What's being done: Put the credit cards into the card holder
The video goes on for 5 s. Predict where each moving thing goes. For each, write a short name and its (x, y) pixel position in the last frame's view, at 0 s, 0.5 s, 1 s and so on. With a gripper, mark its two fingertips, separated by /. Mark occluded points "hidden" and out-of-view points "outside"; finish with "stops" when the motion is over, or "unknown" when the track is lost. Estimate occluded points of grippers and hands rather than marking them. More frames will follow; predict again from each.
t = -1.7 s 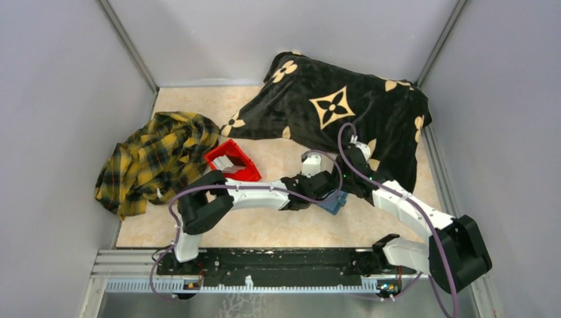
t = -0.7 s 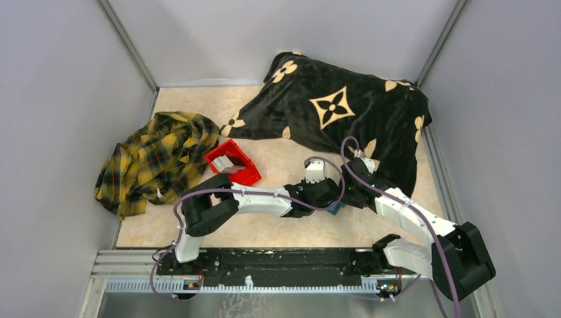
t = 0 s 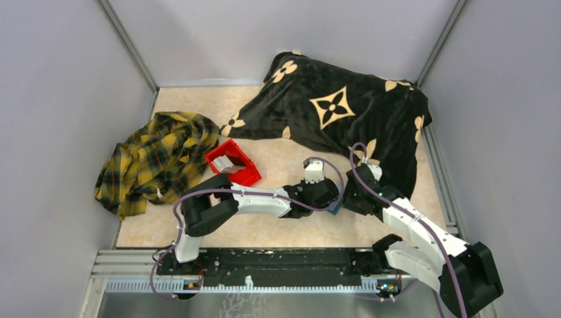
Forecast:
robot's right gripper: (342, 203)/(352, 206) (344, 210)/(353, 215) (341, 196)/(350, 201) (341, 184)/(351, 191) (342, 192)/(352, 199) (340, 188)/(348, 196) (337, 184)/(345, 191) (334, 190)/(342, 196) (333, 190)/(340, 196) (334, 195)/(340, 202) (336, 196)/(340, 205)

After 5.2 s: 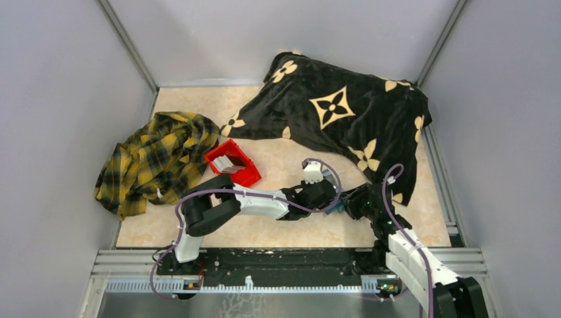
robot's left gripper: (321, 198)/(326, 198) (321, 198)/(327, 198) (301, 187)/(309, 188) (292, 174)/(299, 174) (299, 181)/(305, 181) (302, 181)/(306, 181) (303, 185)/(306, 185) (304, 189)/(307, 188) (310, 188)/(312, 188) (323, 189)/(325, 189) (326, 193)/(328, 193)
robot's right gripper: (337, 194)/(340, 202) (342, 194)/(343, 195) (343, 193)/(343, 193) (342, 191)/(343, 192) (341, 193)/(342, 194) (340, 193)/(341, 193) (340, 189)/(341, 190) (339, 186)/(340, 187) (335, 183)/(336, 183) stops

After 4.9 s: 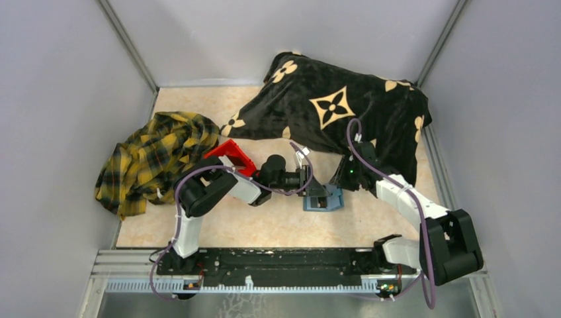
robot's left gripper: (328, 194)/(329, 194) (309, 187)/(312, 187) (300, 198)/(304, 198) (301, 200)/(304, 200) (303, 205)/(307, 205) (306, 208)/(312, 208) (297, 202)/(304, 202) (301, 202)/(308, 203) (302, 199)/(310, 200) (297, 196)/(306, 197) (290, 192)/(300, 193)
robot's right gripper: (330, 182)/(336, 184) (332, 183)/(338, 185) (325, 181)/(331, 183) (312, 184)/(318, 185) (309, 183)/(315, 184) (308, 184)/(314, 185) stops

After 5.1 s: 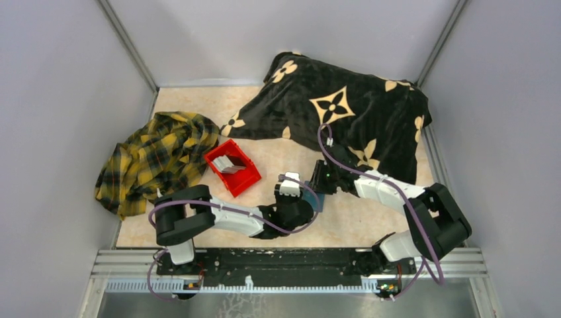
blue card holder: (313, 198) (311, 197) (308, 196) (308, 193) (309, 189) (309, 188) (308, 187) (306, 186) (312, 176) (320, 180) (314, 194)
robot's left gripper: (289, 192)/(299, 193) (295, 191)/(305, 193) (301, 196)/(310, 199) (300, 195)/(307, 196) (301, 195)/(308, 196) (302, 195)/(308, 195) (302, 195)/(308, 195) (301, 194)/(307, 194) (294, 194)/(303, 194) (266, 198)/(275, 197) (243, 215)/(252, 212)
robot's right gripper: (307, 188)/(313, 190) (305, 188)/(311, 189) (304, 187)/(309, 189) (302, 187)/(308, 189) (306, 184)/(313, 186) (317, 186)/(325, 189) (313, 193)/(321, 197) (309, 189)/(312, 191) (315, 183)/(315, 183) (325, 169)/(326, 169) (310, 193)/(314, 192)

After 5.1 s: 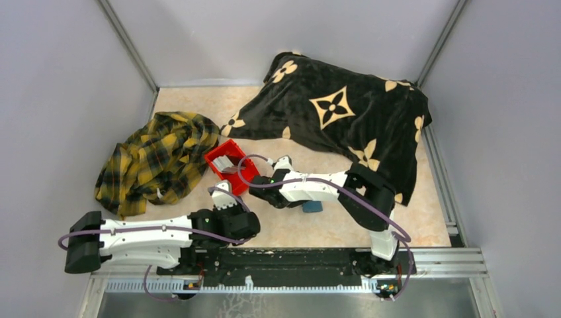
robot's left gripper: (241, 216)/(250, 213) (245, 216)/(255, 214) (278, 202)/(288, 202) (287, 192)/(296, 193) (289, 195)/(297, 195) (291, 197)/(299, 198) (293, 200)/(301, 200) stops
robot's right gripper: (302, 197)/(308, 194) (287, 191)/(301, 188) (313, 191)/(326, 190) (310, 192)/(322, 190) (314, 194)/(321, 192) (315, 192)/(316, 192) (314, 192)/(314, 192) (312, 196)/(312, 196) stops

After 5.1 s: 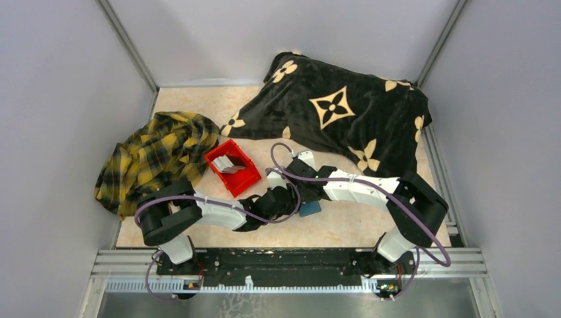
robot's right gripper: (309, 196)/(309, 195) (308, 196)/(308, 196) (304, 196)/(304, 196) (305, 198)/(309, 198) (311, 203)/(315, 202) (313, 198)/(319, 197) (311, 201)/(317, 200) (316, 207)/(321, 206) stops

